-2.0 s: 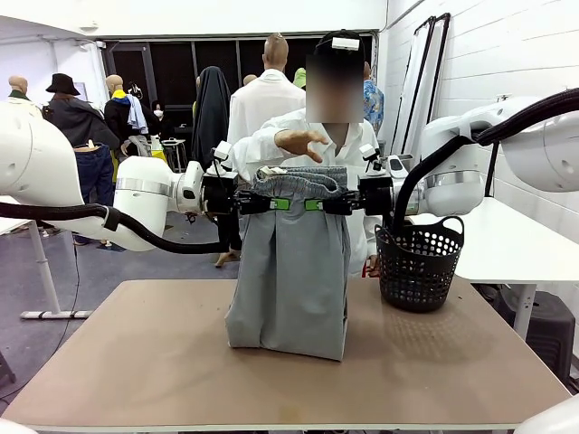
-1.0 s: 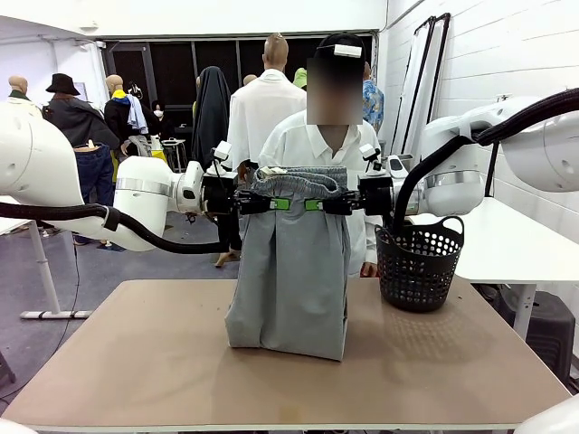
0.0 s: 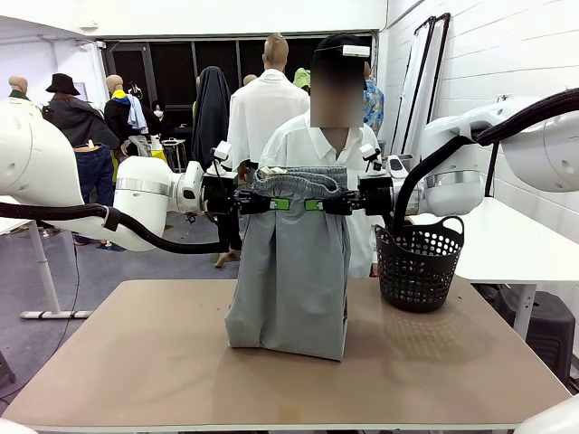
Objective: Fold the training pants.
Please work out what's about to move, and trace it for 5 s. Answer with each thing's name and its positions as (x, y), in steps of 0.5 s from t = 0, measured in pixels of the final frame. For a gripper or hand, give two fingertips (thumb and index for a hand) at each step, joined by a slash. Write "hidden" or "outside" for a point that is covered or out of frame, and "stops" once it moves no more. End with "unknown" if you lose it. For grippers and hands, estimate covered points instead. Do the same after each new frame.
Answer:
gray training pants: (290, 264) (290, 264) (290, 264) (290, 264) (290, 264) (289, 265) (284, 267) (281, 261) (280, 244) (279, 233) (279, 234)
black perforated basket: (419, 266) (419, 266) (419, 266) (419, 266) (420, 255) (424, 229) (434, 206) (449, 199) (460, 209) stops
hand on the left: outside outside outside outside (381, 226)/(392, 253) (388, 227)/(404, 243) outside (457, 186)/(474, 202) (453, 189)/(472, 205) (450, 191)/(470, 209) outside
hand on the right: (373, 274)/(376, 278) (365, 272)/(368, 276) (366, 266)/(363, 276) (401, 242)/(402, 244) (422, 228)/(426, 224) outside outside outside outside (424, 184)/(434, 194) outside
robot's left gripper: (289, 204)/(289, 203) (289, 204)/(289, 203) (289, 204)/(289, 203) (289, 204)/(289, 203) (289, 204)/(289, 203) (289, 205)/(289, 204) (280, 211)/(281, 210) (275, 199)/(275, 198) (280, 171)/(279, 170) stops
robot's right gripper: (306, 204)/(305, 205) (306, 204)/(305, 205) (306, 204)/(305, 205) (306, 204)/(305, 205) (306, 204)/(305, 205) (305, 204)/(305, 205) (296, 207)/(297, 208) (292, 200)/(292, 201) (283, 177)/(284, 178) stops

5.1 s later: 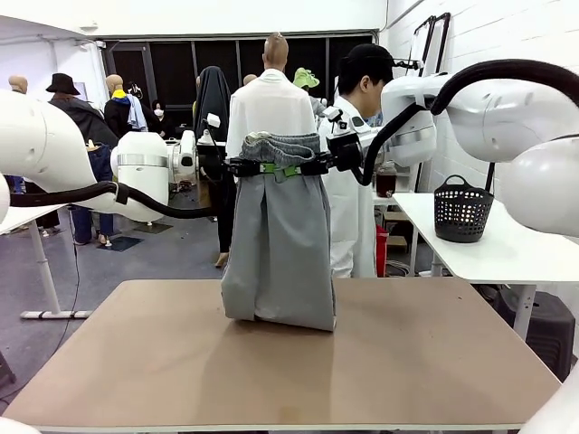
gray training pants: (280, 234) (277, 224) (278, 224) (278, 236) (275, 250) (275, 268) (275, 266) (275, 278) (274, 292) (275, 305) (276, 306)
robot's left gripper: (276, 168)/(276, 167) (271, 158)/(271, 157) (273, 163)/(273, 163) (272, 179)/(271, 179) (265, 203)/(264, 203) (265, 228)/(265, 228) (265, 226)/(265, 226) (264, 245)/(264, 245) (261, 268)/(261, 268) (264, 280)/(264, 281) (267, 277)/(267, 278)
robot's right gripper: (284, 171)/(285, 172) (285, 161)/(285, 162) (285, 166)/(285, 167) (282, 184)/(283, 184) (283, 205)/(283, 205) (285, 229)/(285, 229) (284, 227)/(284, 227) (285, 243)/(286, 243) (285, 265)/(285, 264) (288, 279)/(288, 278) (290, 277)/(290, 275)

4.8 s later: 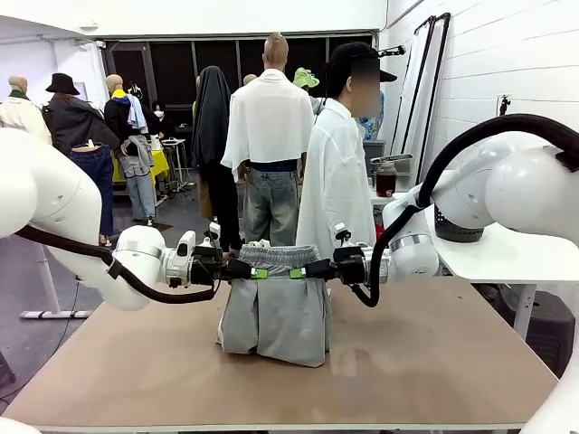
robot's left gripper: (267, 276)/(267, 277) (269, 277)/(269, 278) (269, 276)/(268, 278) (270, 282)/(269, 284) (273, 284)/(273, 286) (274, 288)/(273, 289) (276, 288)/(276, 289) (278, 288)/(277, 290) (280, 294)/(279, 296) (280, 296)/(279, 298) (274, 292)/(271, 301)
robot's right gripper: (290, 277)/(290, 275) (288, 277)/(288, 276) (287, 278)/(287, 276) (286, 284)/(286, 283) (289, 287)/(289, 285) (290, 288)/(289, 286) (291, 286)/(291, 284) (293, 286)/(292, 284) (294, 290)/(293, 288) (294, 291)/(293, 288) (303, 291)/(298, 279)

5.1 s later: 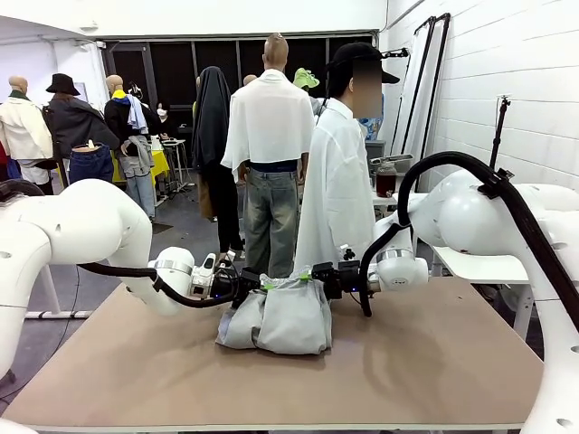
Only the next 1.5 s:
robot's left gripper: (273, 290)/(269, 301) (258, 282)/(250, 299) (236, 266)/(226, 282) (234, 262)/(223, 278)
robot's right gripper: (306, 292)/(300, 278) (325, 291)/(314, 272) (348, 280)/(332, 263) (351, 276)/(335, 260)

